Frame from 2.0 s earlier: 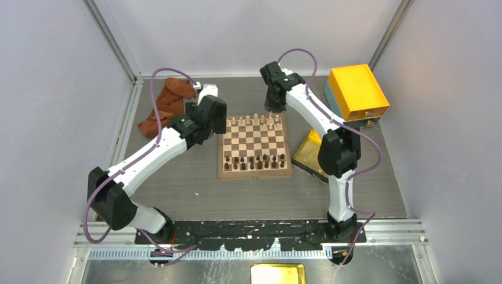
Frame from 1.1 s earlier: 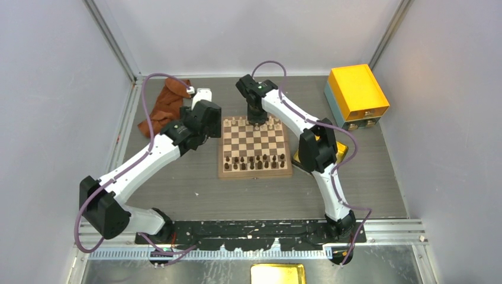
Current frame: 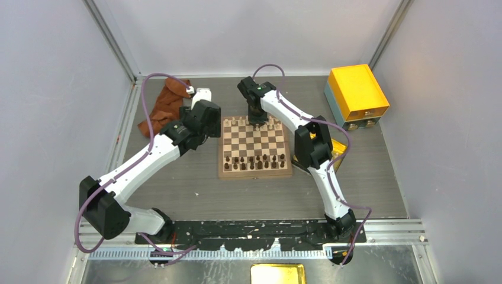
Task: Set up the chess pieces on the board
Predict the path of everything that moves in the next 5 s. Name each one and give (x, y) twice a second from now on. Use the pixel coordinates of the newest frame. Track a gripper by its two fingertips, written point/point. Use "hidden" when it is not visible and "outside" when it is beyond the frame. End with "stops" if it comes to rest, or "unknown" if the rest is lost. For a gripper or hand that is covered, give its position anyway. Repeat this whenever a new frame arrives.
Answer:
robot's left gripper: (192, 127)/(213, 127) (192, 126)/(213, 127) (192, 126)/(214, 127) (192, 126)/(214, 127) (193, 127)/(214, 127) (193, 127)/(214, 127) (193, 127)/(215, 127) (194, 127)/(215, 127) (193, 127)/(215, 127) (219, 116)/(244, 123) (272, 123)/(291, 139)
robot's right gripper: (256, 126)/(258, 126) (255, 126)/(257, 126) (255, 125)/(257, 125) (254, 127)/(258, 127) (254, 127)/(258, 127) (254, 128)/(259, 128) (254, 126)/(259, 126) (254, 125)/(259, 125) (255, 119)/(260, 119) (296, 114)/(302, 116) (340, 129)/(346, 134)

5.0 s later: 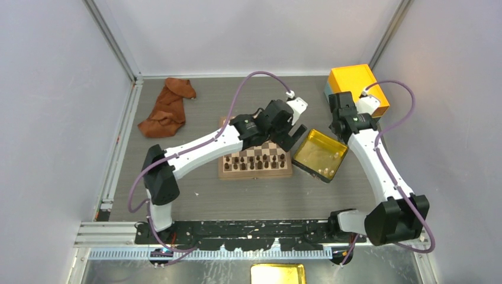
robot's left gripper: (273, 124)/(292, 140) (292, 135)/(307, 151) (306, 152)/(317, 168) (321, 156)/(331, 173) (321, 160)/(329, 174) (324, 159)/(331, 171) (323, 160)/(330, 171) (323, 163)/(326, 168) (321, 161)/(323, 163) (321, 156)/(322, 158) (314, 139)/(316, 141)
robot's right gripper: (341, 129)/(347, 134) (357, 137)/(363, 144) (365, 148)/(370, 156) (364, 155)/(368, 162) stops

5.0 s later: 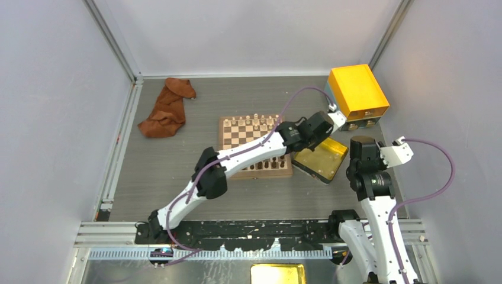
robot's left gripper: (313, 137)/(315, 139) (260, 100)/(263, 101) (247, 110)/(250, 110) (244, 121)/(246, 121) (246, 119)/(248, 119) (247, 124)/(249, 124) stops
robot's right gripper: (365, 154)/(369, 161) (360, 155)/(364, 161) (360, 151)/(365, 156) (357, 151)/(362, 156) stops

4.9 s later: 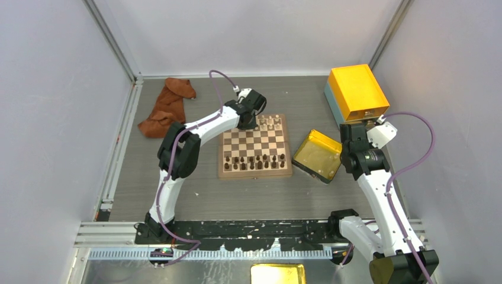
robot's left gripper: (246, 127)/(249, 127) (247, 126)/(249, 126) (247, 126)/(249, 126) (247, 126)/(249, 126) (245, 127)/(250, 126) (245, 126)/(250, 126) (245, 126)/(249, 125) (244, 117)/(249, 117) (240, 106)/(246, 106) (235, 113)/(241, 113) (233, 112)/(238, 112)
robot's right gripper: (356, 150)/(361, 155) (355, 149)/(360, 154) (355, 149)/(360, 154) (355, 149)/(360, 154) (355, 149)/(360, 154) (355, 149)/(360, 154) (354, 149)/(359, 154) (346, 156)/(351, 160) (337, 153)/(342, 156) stops

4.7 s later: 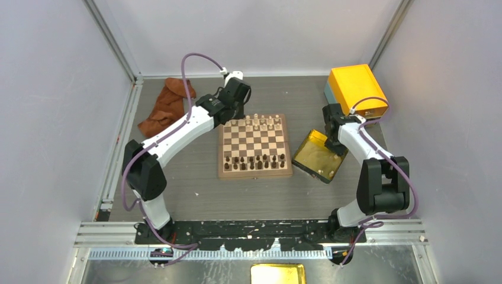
robot's left gripper: (234, 112)/(239, 112) (233, 114)/(238, 114) (233, 114)/(238, 114) (232, 115)/(237, 115) (232, 116)/(237, 116) (230, 116)/(235, 116) (221, 112)/(225, 112) (207, 114)/(211, 114) (199, 117)/(202, 116) (196, 118)/(199, 117) (195, 121)/(198, 120)
robot's right gripper: (336, 152)/(340, 155) (336, 153)/(340, 156) (336, 154)/(340, 157) (336, 154)/(340, 157) (337, 155)/(339, 157) (337, 155)/(338, 155) (314, 125)/(316, 126) (272, 117)/(273, 117) (249, 119)/(251, 119) (241, 126)/(243, 126) (242, 130)/(243, 130)

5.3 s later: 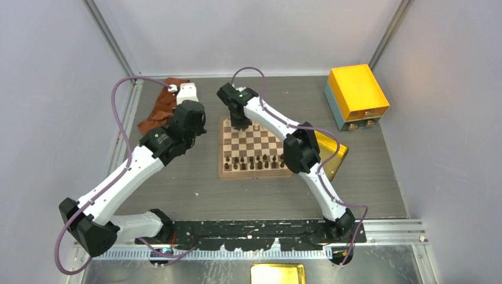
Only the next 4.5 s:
robot's left gripper: (195, 120)/(198, 120) (197, 119)/(200, 119) (199, 119)/(202, 119) (200, 120)/(203, 120) (200, 120)/(203, 120) (200, 120)/(203, 120) (201, 120)/(205, 120) (213, 99)/(221, 99) (224, 100)/(234, 101) (221, 103)/(230, 104)
robot's right gripper: (241, 129)/(242, 129) (242, 128)/(243, 128) (242, 127)/(243, 127) (241, 127)/(243, 127) (240, 127)/(244, 127) (240, 128)/(244, 127) (240, 123)/(244, 123) (269, 114)/(275, 114) (318, 147)/(324, 149) (321, 160)/(325, 162)

